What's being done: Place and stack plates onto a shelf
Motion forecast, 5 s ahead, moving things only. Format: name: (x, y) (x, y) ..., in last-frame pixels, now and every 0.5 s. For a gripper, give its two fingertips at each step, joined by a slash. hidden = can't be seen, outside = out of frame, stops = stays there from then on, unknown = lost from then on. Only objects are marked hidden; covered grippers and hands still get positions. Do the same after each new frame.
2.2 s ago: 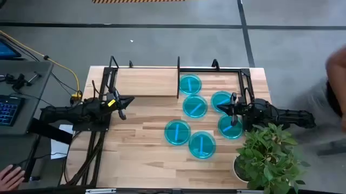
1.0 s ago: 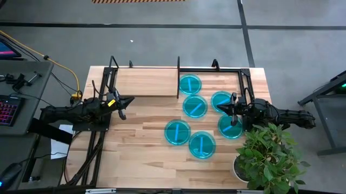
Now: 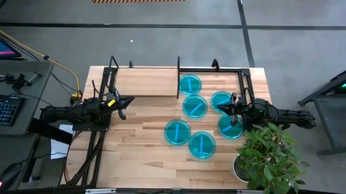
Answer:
robot's right gripper: (217, 106)/(217, 106) (217, 106)/(217, 106) (217, 106)/(217, 106) (217, 106)/(217, 106) (223, 91)/(223, 91) (231, 77)/(231, 77) (218, 78)/(219, 78) (228, 102)/(234, 103) stops

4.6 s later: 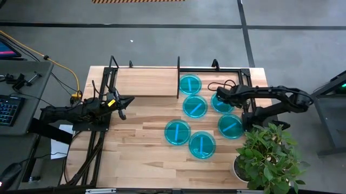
teal translucent plate: (222, 102) (224, 102) (224, 102) (223, 102) (221, 100) (218, 97) (218, 97) (218, 97) (218, 97) (217, 93) (214, 88)
robot's right gripper: (229, 101)/(235, 104) (231, 101)/(237, 103) (232, 101)/(238, 102) (231, 102)/(236, 102) (233, 99)/(234, 99) (232, 88)/(232, 88) (230, 101)/(232, 102) (228, 99)/(233, 102) (227, 97)/(231, 100) (227, 97)/(227, 98) (225, 92)/(225, 92)

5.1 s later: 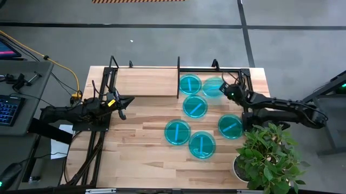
teal translucent plate: (214, 87) (205, 84) (182, 110) (160, 107) (155, 77) (161, 80) stops
robot's right gripper: (224, 89)/(224, 89) (217, 84)/(217, 84) (194, 110)/(194, 110) (169, 97)/(169, 97) (161, 67)/(161, 67) (167, 70)/(167, 70) (169, 68)/(169, 68) (169, 69)/(171, 68) (173, 63)/(177, 59) (195, 82)/(198, 79) (203, 91)/(204, 89)

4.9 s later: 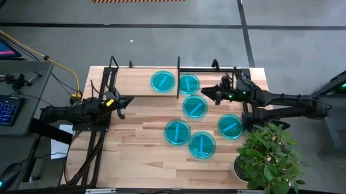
teal translucent plate: (177, 132) (177, 132) (177, 132) (178, 133) (179, 133) (173, 124) (162, 108) (151, 92) (156, 83) (160, 78) (162, 79)
robot's left gripper: (134, 97)/(134, 97) (142, 100)/(142, 100) (164, 116)/(166, 117) (170, 120)/(173, 122) (173, 122)/(175, 124) (171, 124)/(173, 125) (168, 108)/(168, 108) (138, 87)/(138, 87) (143, 75)/(143, 75) (148, 74)/(148, 74) (150, 75)/(150, 75)

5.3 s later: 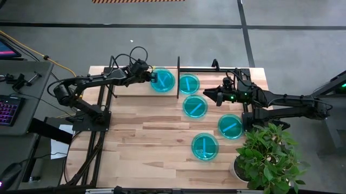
teal translucent plate: (195, 106) (195, 106) (195, 106) (195, 106) (195, 106) (195, 106) (194, 106) (195, 108) (191, 108) (179, 105) (172, 106)
robot's left gripper: (149, 75)/(150, 75) (148, 73)/(151, 74) (149, 69)/(151, 71) (146, 80)/(146, 82) (146, 80)/(146, 82) (146, 80)/(146, 82) (146, 80)/(146, 82) (146, 80)/(147, 82) (146, 80)/(146, 82) (154, 88)/(154, 90) (159, 98)/(160, 100)
robot's right gripper: (203, 92)/(205, 90) (203, 92)/(205, 90) (204, 86)/(205, 84) (202, 91)/(204, 91) (208, 103)/(212, 103) (205, 103)/(209, 103) (201, 103)/(205, 102) (204, 104)/(204, 104) (203, 104)/(203, 104) (190, 96)/(190, 96) (180, 95)/(180, 95)

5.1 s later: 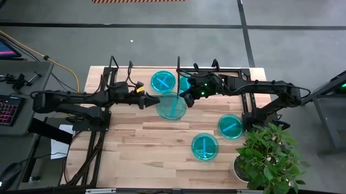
teal translucent plate: (171, 106) (170, 107) (169, 102) (146, 72) (140, 77) (143, 84) (138, 84) (135, 83) stops
robot's left gripper: (159, 100)/(160, 101) (161, 103)/(162, 104) (161, 99)/(161, 100) (140, 75)/(140, 75) (133, 82)/(133, 82) (138, 92)/(138, 92) (134, 91)/(134, 91) (131, 89)/(131, 89) (131, 89)/(132, 87) (133, 90)/(134, 86) (132, 88)/(133, 84)
robot's right gripper: (180, 95)/(180, 95) (179, 95)/(179, 95) (182, 92)/(183, 92) (196, 82)/(199, 79) stops

